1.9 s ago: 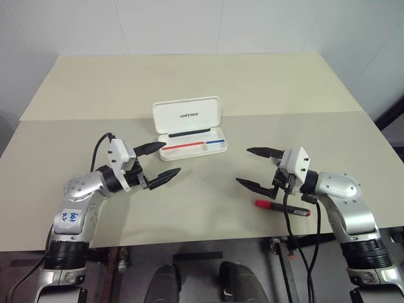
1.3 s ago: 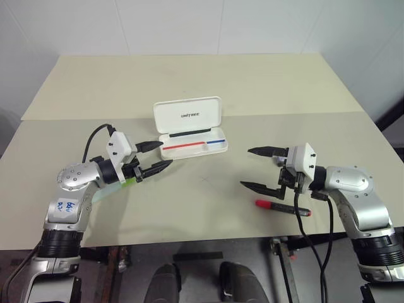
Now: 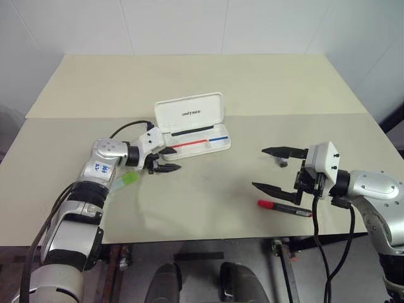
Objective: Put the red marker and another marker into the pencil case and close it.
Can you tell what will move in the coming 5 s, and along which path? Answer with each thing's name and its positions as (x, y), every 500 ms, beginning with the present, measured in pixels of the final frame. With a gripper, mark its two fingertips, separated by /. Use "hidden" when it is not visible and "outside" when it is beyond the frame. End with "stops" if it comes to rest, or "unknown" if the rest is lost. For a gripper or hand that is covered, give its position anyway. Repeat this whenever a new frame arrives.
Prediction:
white pencil case: (193, 127) (193, 129) (204, 145) (202, 157) (202, 156) (203, 156) (202, 156) (197, 156) (191, 157) (188, 157) (187, 157)
black marker with red cap: (285, 208) (285, 208) (286, 209) (284, 208) (286, 208) (287, 209) (286, 209) (281, 206) (275, 201) (254, 188) (212, 166)
green highlighter marker: (115, 187) (115, 187) (116, 187) hidden hidden hidden (116, 187) hidden (103, 194) (102, 194) (100, 195)
small purple and black eraser: (282, 160) (282, 160) (283, 161) (281, 160) (282, 160) (283, 160) (282, 160) (277, 158) (271, 157) (270, 157) hidden
left gripper: (177, 152)/(181, 167) (182, 157)/(184, 162) (189, 172)/(191, 177) (187, 186)/(189, 193) (198, 183)/(199, 203) (200, 182)/(202, 213) (188, 178)/(195, 214) (166, 179)/(169, 214) (162, 176)/(165, 211) (156, 174)/(161, 208) (148, 173)/(155, 206)
right gripper: (261, 151)/(252, 183) (262, 145)/(250, 178) (259, 142)/(248, 175) (254, 145)/(244, 177) (250, 148)/(240, 180) (253, 156)/(243, 186) (273, 172)/(261, 199) (285, 196)/(281, 221) (278, 196)/(275, 209) (256, 184)/(255, 193) (217, 161)/(217, 169)

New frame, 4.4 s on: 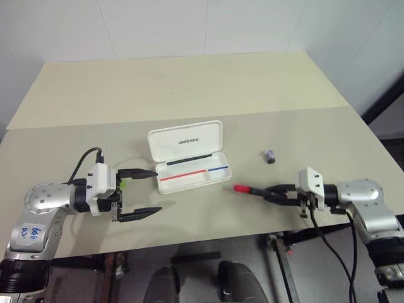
black marker with red cap: (263, 193) (218, 167) (190, 162) (187, 162) (186, 162) (187, 162) (187, 162) (188, 162) (188, 162) (190, 162) (192, 162)
green highlighter marker: (103, 194) (100, 195) (100, 195) (97, 197) (95, 198) (96, 198) (96, 198) (102, 197) (116, 190) (156, 176) (182, 175)
left gripper: (158, 174)/(162, 208) (148, 174)/(155, 206) (148, 172)/(157, 203) (148, 168)/(157, 199) (140, 170)/(150, 199) (119, 177)/(132, 202) (99, 185)/(113, 206) (102, 189)/(113, 202) (119, 184)/(126, 194) (159, 169)/(165, 181) (186, 169)/(190, 181)
right gripper: (264, 189)/(263, 198) (222, 162)/(223, 170) (195, 157)/(195, 165) (189, 149)/(194, 172) (192, 149)/(198, 178) (210, 152)/(214, 183) (229, 155)/(230, 187) (231, 155)/(232, 188) (231, 155)/(231, 188) (231, 155)/(229, 188) (236, 158)/(230, 190)

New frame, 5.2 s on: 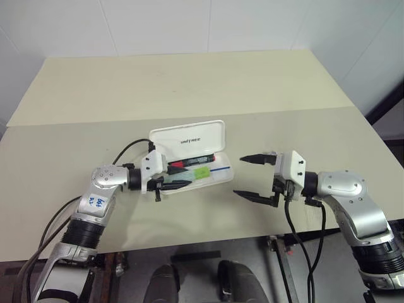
small purple and black eraser: (273, 157) (273, 157) (272, 157) (270, 157) (270, 158) (249, 151) (229, 158) (219, 170) (215, 175) stops
left gripper: (189, 170)/(192, 182) (191, 160)/(197, 188) (191, 160)/(195, 189) (183, 155)/(187, 186) (176, 148)/(182, 179) (175, 149)/(182, 181) (172, 156)/(179, 186) (165, 158)/(175, 188) (165, 158)/(175, 188) (162, 157)/(172, 187) (147, 158)/(152, 171)
right gripper: (239, 159)/(233, 191) (242, 159)/(234, 191) (253, 150)/(249, 175) (267, 148)/(270, 162) (266, 156)/(266, 163) (246, 147)/(244, 153) (224, 155)/(226, 163) (217, 166)/(218, 174) (211, 162)/(212, 179) (216, 149)/(218, 179) (236, 148)/(235, 178)

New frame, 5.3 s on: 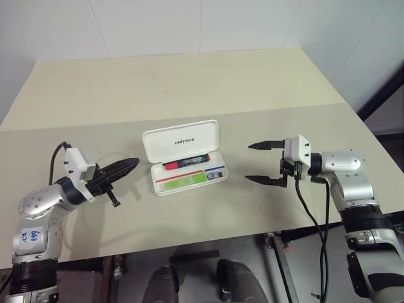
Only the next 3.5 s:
white pencil case: (186, 158) (186, 158) (186, 158) (190, 166) (193, 171) stops
left gripper: (138, 158)/(140, 161) (121, 139)/(123, 141) (149, 143)/(151, 146) (159, 145)/(161, 148) (184, 170)/(185, 173) (181, 176)/(184, 186) (158, 169)/(167, 191) (144, 161)/(155, 189)
right gripper: (247, 147)/(245, 177) (249, 144)/(244, 174) (249, 145)/(244, 175) (252, 152)/(246, 181) (256, 150)/(248, 178) (261, 146)/(250, 174) (265, 140)/(253, 168) (270, 136)/(258, 164)

